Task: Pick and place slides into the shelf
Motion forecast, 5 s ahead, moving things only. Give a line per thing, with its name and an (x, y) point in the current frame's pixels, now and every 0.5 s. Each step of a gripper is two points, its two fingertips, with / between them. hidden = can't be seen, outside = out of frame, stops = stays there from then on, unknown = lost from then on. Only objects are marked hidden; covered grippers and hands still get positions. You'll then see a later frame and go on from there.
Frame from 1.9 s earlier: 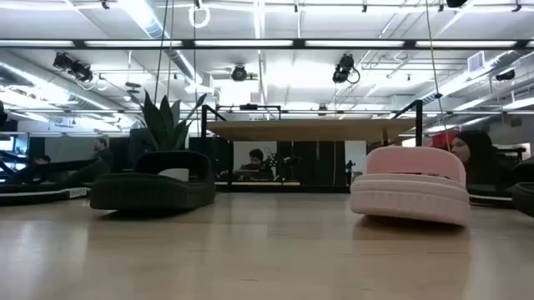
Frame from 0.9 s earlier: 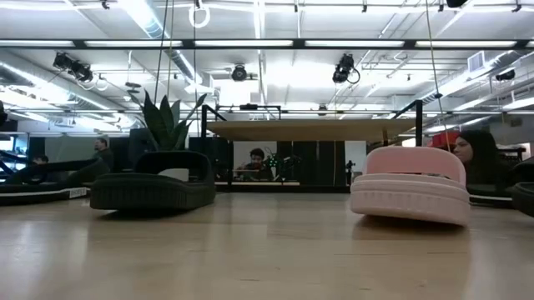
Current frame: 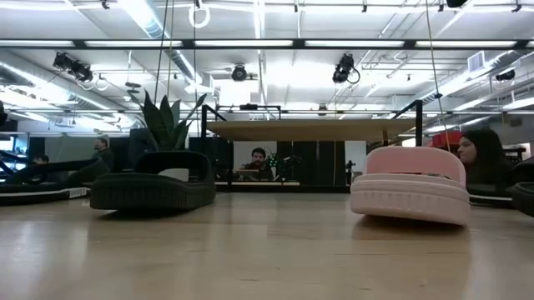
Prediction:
black slide sandal: (154, 182) (154, 182) (154, 182) (154, 182) (154, 182) (154, 182) (154, 182) (154, 182) (158, 183) (162, 183) (166, 183)
robot's left gripper: outside outside outside outside outside (178, 34)/(174, 28) (174, 83)/(171, 80) (159, 132)/(154, 131) (181, 159)/(175, 160) (202, 118)/(190, 119) (195, 156)/(187, 165)
robot's right gripper: outside outside outside outside outside outside outside outside (344, 2)/(343, 5) (344, 28)/(343, 33) (341, 37)/(338, 44)

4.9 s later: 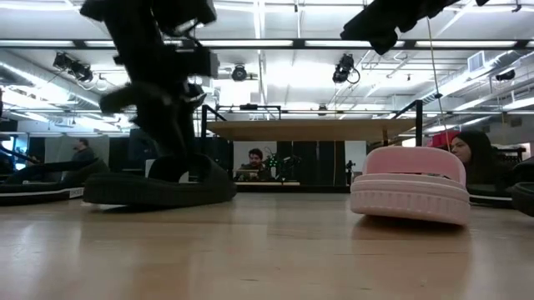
black slide sandal: (162, 183) (180, 182) (183, 108) (195, 44) (227, 53) (234, 97) (249, 92) (243, 102) (237, 106) (232, 109) (227, 110)
wooden shelf with black metal frame: (311, 146) (311, 146) (311, 146) (311, 146) (311, 146) (311, 146) (312, 146) (309, 146) (305, 146) (302, 146) (299, 146)
robot's left gripper: (192, 153)/(182, 159) (198, 164)/(194, 172) (193, 159)/(192, 160) (215, 37)/(215, 37) (245, 60)/(245, 60) (242, 96)/(242, 96) (249, 91)/(249, 91) (241, 105)/(242, 106) (229, 110)/(230, 114) (230, 104)/(232, 113) (233, 96)/(234, 109)
robot's right gripper: (344, 30)/(340, 37) (335, 61)/(333, 68) (336, 56)/(335, 64) (336, 55)/(335, 64) (338, 58)/(337, 67) stops

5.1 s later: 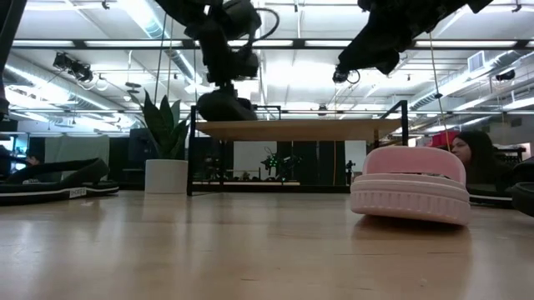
black slide sandal: (529, 190) (529, 190) (529, 190) (529, 190) (529, 190) (529, 190) (529, 190) (528, 191) (527, 193) (527, 195) (437, 110)
robot's left gripper: (229, 97)/(230, 111) (225, 97)/(225, 111) (226, 88)/(228, 94) (231, 79)/(234, 82) (244, 69)/(246, 71) (239, 74)/(240, 76) (231, 79)/(235, 81) (231, 79)/(235, 81) (231, 79)/(235, 81) (231, 79)/(235, 81) (224, 72)/(226, 75)
robot's right gripper: (339, 59)/(338, 69) (339, 59)/(338, 69) (339, 59)/(338, 69) (349, 58)/(349, 72) outside outside/(528, 47) outside outside outside outside outside

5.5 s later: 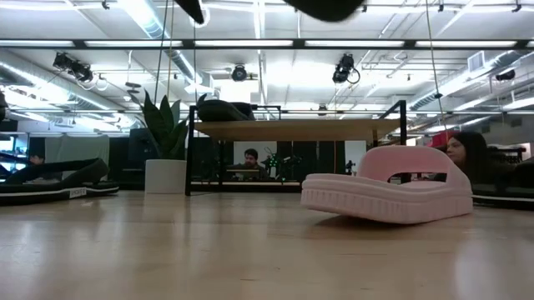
black slide sandal: (325, 2) (307, 41) (289, 80) (274, 112) (270, 113) (264, 113) stops
robot's left gripper: (200, 23)/(202, 25) (185, 5)/(187, 5) (179, 10)/(180, 10) (178, 10)/(180, 11) (178, 10)/(180, 11) (178, 10)/(180, 11) (174, 13)/(175, 14) (173, 14)/(174, 14) (143, 21)/(144, 18) (84, 83)/(83, 82) (47, 108)/(45, 108)
robot's right gripper: outside (294, 46)/(294, 45) (274, 87)/(274, 86) (277, 110)/(277, 109) (270, 111)/(270, 110) (257, 112)/(258, 109) (256, 110)/(258, 106) (260, 99)/(263, 95) (286, 26)/(290, 32) (314, 23)/(316, 29) (386, 105)/(389, 109)

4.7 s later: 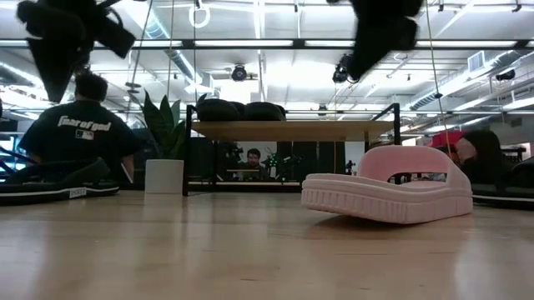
pink slide sandal: (390, 187) (390, 187) (390, 187) (390, 187) (390, 187) (390, 187) (390, 187) (390, 187) (398, 146) (405, 106) (399, 64)
robot's left gripper: (54, 102)/(53, 102) (49, 109)/(47, 108) (57, 110)/(55, 110) (76, 112)/(74, 111) (87, 112)/(85, 111) (94, 111)/(92, 110) stops
robot's right gripper: (353, 73)/(356, 78) (391, 111)/(393, 114) (356, 105)/(353, 107) (376, 96)/(377, 101) (335, 112)/(337, 117) (343, 112)/(344, 111) (383, 140)/(384, 135) (390, 138)/(392, 133) (418, 163)/(419, 155) (420, 157)/(420, 155) (357, 57)/(357, 57)

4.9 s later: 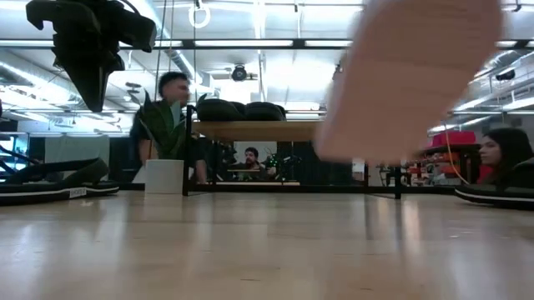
pink slide sandal: (411, 73) (355, 28) (355, 46) (360, 87) (355, 103) (358, 110) stops
robot's left gripper: (96, 111)/(95, 110) (97, 110)/(95, 110) (97, 110)/(95, 110) (98, 110)/(96, 109) (99, 110)/(98, 109) (100, 110)/(99, 109) (109, 108)/(108, 107) (116, 106)/(115, 105) (56, 89)/(54, 87) outside outside
robot's right gripper: (377, 88)/(377, 88) outside (362, 30)/(362, 30) (355, 80)/(355, 80) (346, 99)/(346, 98) (350, 107)/(350, 106) (352, 111)/(352, 106) (347, 67)/(348, 62) outside (300, 12)/(293, 17) outside

